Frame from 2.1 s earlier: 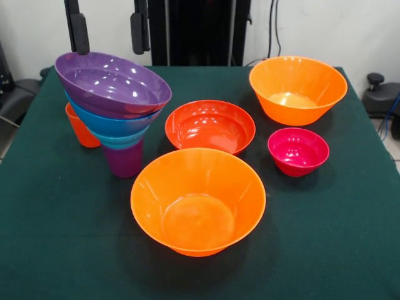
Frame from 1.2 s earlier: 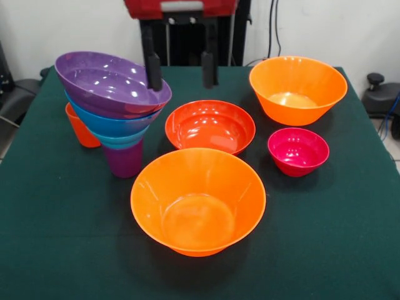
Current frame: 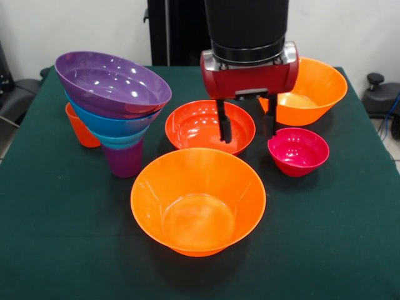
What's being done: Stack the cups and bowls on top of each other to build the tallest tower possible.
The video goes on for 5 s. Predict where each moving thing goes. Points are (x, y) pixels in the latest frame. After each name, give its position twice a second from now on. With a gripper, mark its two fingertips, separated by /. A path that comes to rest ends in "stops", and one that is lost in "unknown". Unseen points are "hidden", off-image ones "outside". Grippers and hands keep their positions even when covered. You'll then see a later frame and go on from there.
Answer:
purple bowl: (112, 85) (112, 85) (112, 85) (112, 85) (112, 85) (112, 85) (112, 85) (112, 85) (109, 83) (103, 81) (101, 82)
blue bowl: (113, 111) (113, 111) (113, 111) (113, 111) (113, 111) (113, 111) (113, 111) (113, 111) (110, 109) (105, 107) (104, 108)
gripper: (257, 137)/(225, 140) (296, 134)/(263, 137) (322, 118)/(291, 121) (324, 113)/(293, 116) (320, 114)/(289, 116) (302, 118)/(273, 118) (267, 123)/(238, 120) (228, 123)/(200, 118) (201, 126)/(175, 120) (183, 127)/(158, 121) (188, 128)/(163, 122)

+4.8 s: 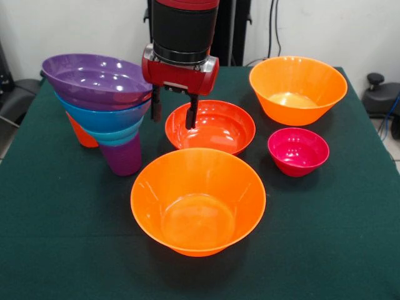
purple bowl: (100, 81) (102, 82) (110, 83) stops
blue bowl: (103, 107) (105, 108) (112, 109) stops
gripper: (187, 128)/(162, 122) (191, 133)/(167, 128) (201, 136)/(177, 131) (206, 135)/(182, 131) (211, 135)/(187, 131) (228, 133)/(204, 129) (261, 138)/(238, 134) (283, 151)/(260, 146) (267, 158)/(244, 151) (245, 155)/(224, 146) (237, 152)/(216, 143)

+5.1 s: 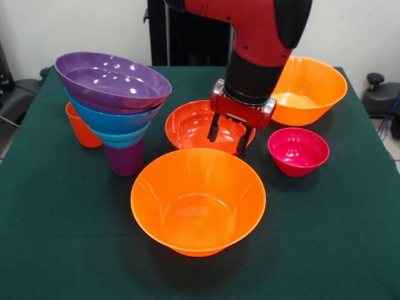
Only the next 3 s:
gripper: (237, 151)/(216, 143) (233, 152)/(212, 143) (225, 153)/(205, 144) (221, 160)/(201, 152) (229, 162)/(211, 152) (240, 158)/(222, 148) (242, 152)/(225, 143)

